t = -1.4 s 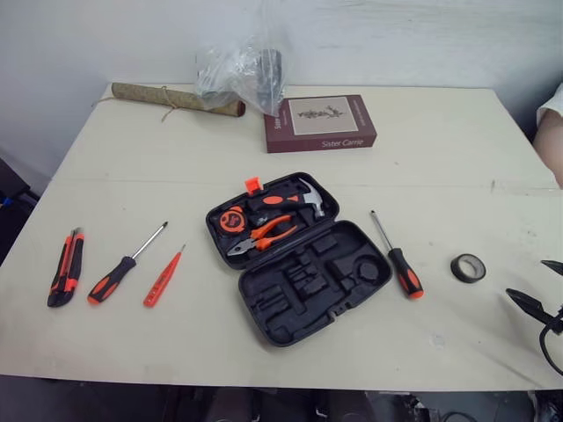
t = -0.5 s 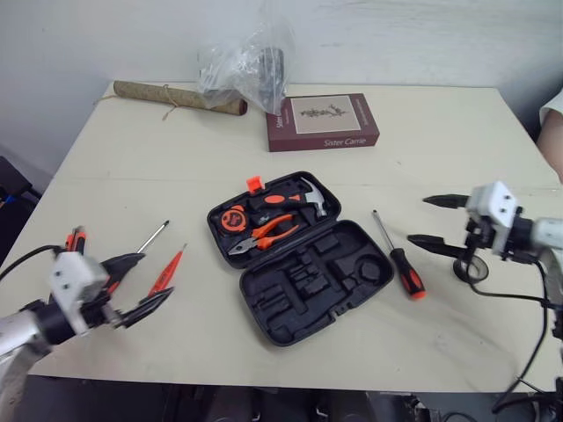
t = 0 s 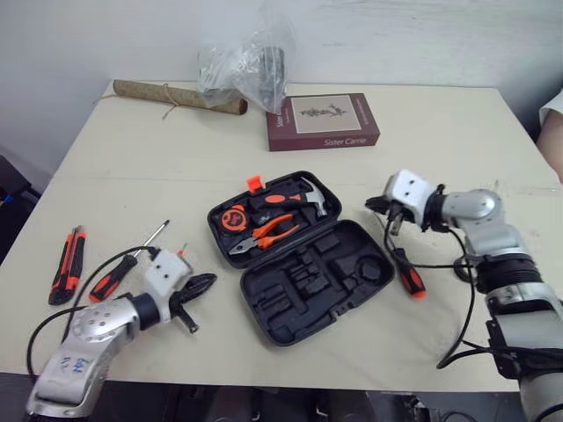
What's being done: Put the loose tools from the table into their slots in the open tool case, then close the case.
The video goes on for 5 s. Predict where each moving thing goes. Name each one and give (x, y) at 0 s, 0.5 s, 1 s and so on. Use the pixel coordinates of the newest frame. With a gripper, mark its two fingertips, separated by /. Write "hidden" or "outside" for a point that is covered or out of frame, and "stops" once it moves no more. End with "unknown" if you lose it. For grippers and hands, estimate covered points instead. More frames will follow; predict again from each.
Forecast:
black and orange Phillips screwdriver: (121, 272) (123, 269) (126, 267) (128, 266) (125, 267) (126, 267) (128, 265) (125, 267) (122, 269) (119, 267) (183, 253)
left gripper: (216, 275)/(217, 278) (226, 267)/(227, 270) (236, 258)/(237, 262) (244, 252)/(244, 256) (240, 254)/(240, 258) (202, 252)/(210, 264) (148, 247)/(167, 272) outside (90, 257)/(121, 278) (105, 264)/(125, 276) (176, 249)/(184, 265)
right gripper: (365, 202)/(365, 206) (361, 216)/(361, 220) (357, 229)/(357, 233) (354, 242)/(354, 246) (355, 250)/(355, 254) (378, 244)/(373, 258) (468, 250)/(446, 279) (510, 267)/(481, 306) (403, 229)/(385, 286) (383, 240)/(371, 303) (396, 244)/(383, 304)

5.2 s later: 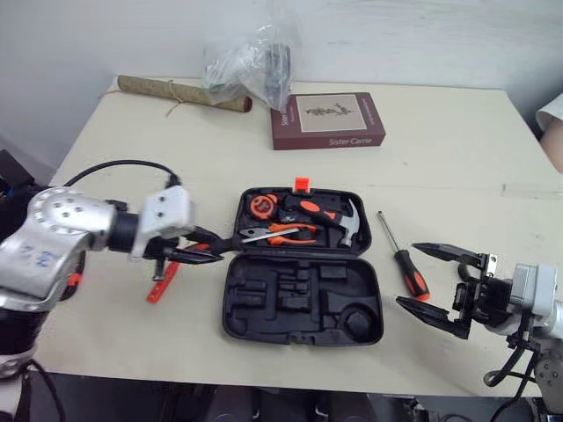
black and orange Phillips screwdriver: (227, 245) (245, 252) (263, 258) (278, 262) (280, 258) (281, 257) (282, 257) (282, 260) (282, 263) (277, 263) (277, 263)
left gripper: (220, 237)/(223, 258) (237, 245)/(238, 262) (253, 252)/(253, 266) (267, 257)/(265, 269) (269, 252)/(267, 268) (276, 251)/(275, 265) (288, 253)/(288, 259) (268, 241)/(274, 256) (240, 226)/(253, 254) (61, 254)/(101, 280) (76, 244)/(116, 270)
right gripper: (411, 244)/(395, 300) (406, 245)/(390, 301) (401, 246)/(384, 302) (397, 247)/(380, 303) (396, 250)/(379, 306) (397, 250)/(379, 305) (398, 248)/(380, 302) (438, 260)/(412, 305) (486, 274)/(453, 309) (561, 316)/(532, 343) (536, 291)/(494, 309)

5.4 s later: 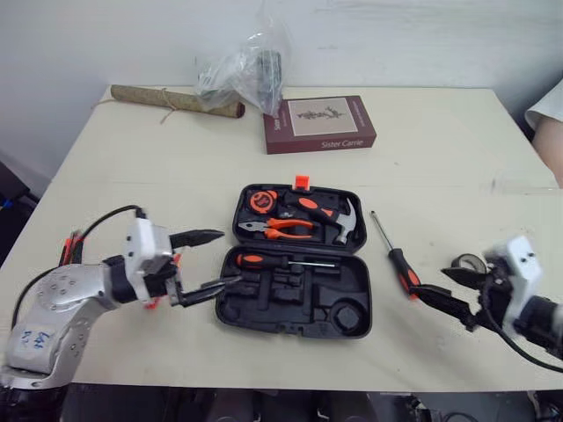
black and orange flathead screwdriver: (399, 263) (403, 264) (382, 253) (345, 233) (308, 285) (314, 273) (315, 274) (316, 276) (316, 279) stops
black and orange utility knife: (65, 272) (68, 269) (65, 270) (58, 273) stops
left gripper: (224, 233)/(243, 278) (245, 243)/(260, 291) (246, 249)/(257, 299) (233, 251)/(242, 302) (213, 271)/(223, 321) (215, 273)/(226, 324) (214, 274)/(226, 324) (213, 273)/(226, 322) (212, 271)/(226, 320) (212, 265)/(227, 313) (209, 262)/(223, 310)
right gripper: (441, 270)/(409, 288) (430, 267)/(399, 281) (403, 255)/(381, 269) (365, 235)/(357, 252) (324, 278)/(322, 293) (324, 266)/(322, 280) (324, 268)/(322, 282) (318, 266)/(315, 282) (312, 264)/(308, 281) (295, 266)/(296, 271) (297, 276)/(297, 282)

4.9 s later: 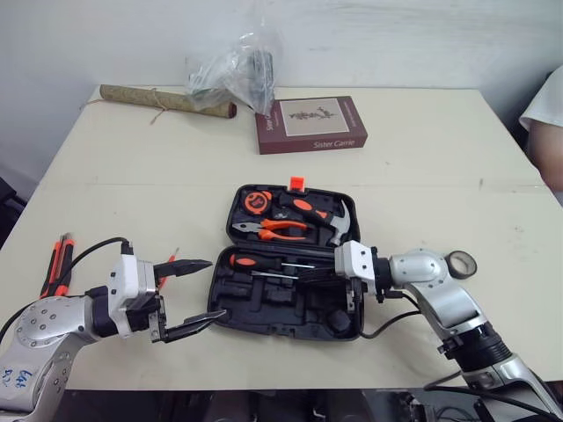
orange voltage tester pen: (157, 282) (159, 283) (158, 284) (156, 285) (156, 285) (156, 285) (178, 285) (215, 286) (251, 286) (257, 284) (257, 282)
left gripper: (213, 263)/(227, 311) (194, 260)/(209, 306) (125, 265)/(152, 302) (57, 270)/(95, 299) (63, 274)/(102, 294) (118, 277)/(152, 289) (163, 278)/(188, 289) (202, 278)/(215, 291) (241, 278)/(242, 292) (249, 276)/(247, 290) (251, 273)/(249, 294)
right gripper: (295, 276)/(295, 281) (305, 277)/(305, 282) (361, 254)/(353, 278) (417, 232)/(401, 273) (421, 230)/(406, 284) (390, 242)/(382, 305) (383, 250)/(377, 315) (392, 256)/(384, 317) (401, 261)/(391, 319) (396, 255)/(385, 312) (392, 253)/(380, 310)

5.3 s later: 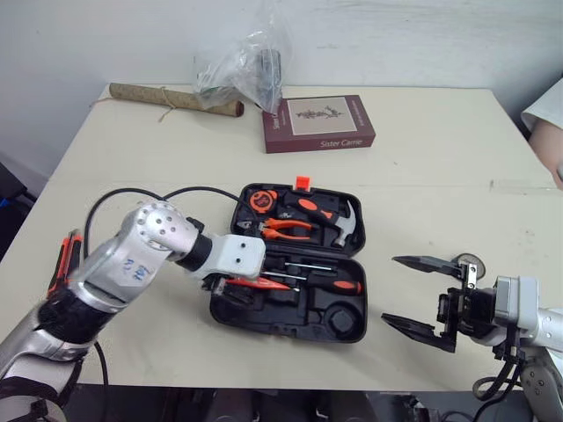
black and orange utility knife: (65, 271) (65, 271) (69, 267) (66, 271) (58, 276) (55, 279) (54, 280) (57, 278) (62, 275) (125, 261) (198, 263)
left gripper: (253, 271)/(252, 302) (261, 262)/(259, 268) (258, 275)/(257, 280) (258, 277)/(257, 281) (232, 273)/(230, 279) outside (12, 272)/(60, 275) (27, 273)/(72, 274) (50, 277)/(87, 275) (117, 261)/(137, 272) (188, 258)/(196, 280)
right gripper: (392, 258)/(381, 316) (399, 276)/(391, 331) (401, 273)/(392, 328) (398, 270)/(390, 324) (413, 261)/(403, 316) (515, 266)/(489, 309) (459, 252)/(436, 300) (387, 246)/(375, 304) (369, 256)/(364, 319) (386, 254)/(378, 314) (406, 262)/(396, 319)

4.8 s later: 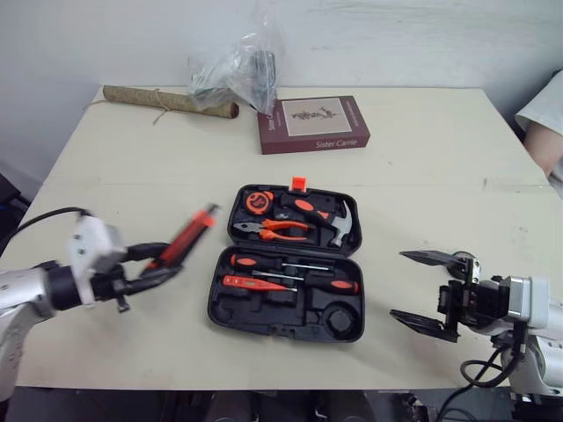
black and orange utility knife: (176, 249) (241, 292) (269, 309) (275, 311) stops
left gripper: (171, 246)/(182, 268) (223, 282)/(225, 304) (247, 298)/(245, 319) (255, 300)/(252, 322) (277, 295)/(275, 328) (280, 300)/(278, 308) (278, 298)/(276, 304) (248, 262)/(251, 282) (145, 247)/(170, 269) (196, 229)/(218, 266) (263, 230)/(275, 281)
right gripper: (399, 253)/(390, 311) (419, 280)/(410, 336) (423, 291)/(414, 348) (418, 294)/(410, 351) (414, 294)/(405, 353) (409, 290)/(399, 345) (409, 281)/(397, 333) (481, 272)/(449, 313) (543, 269)/(519, 303) (504, 263)/(484, 297) (467, 263)/(454, 291)

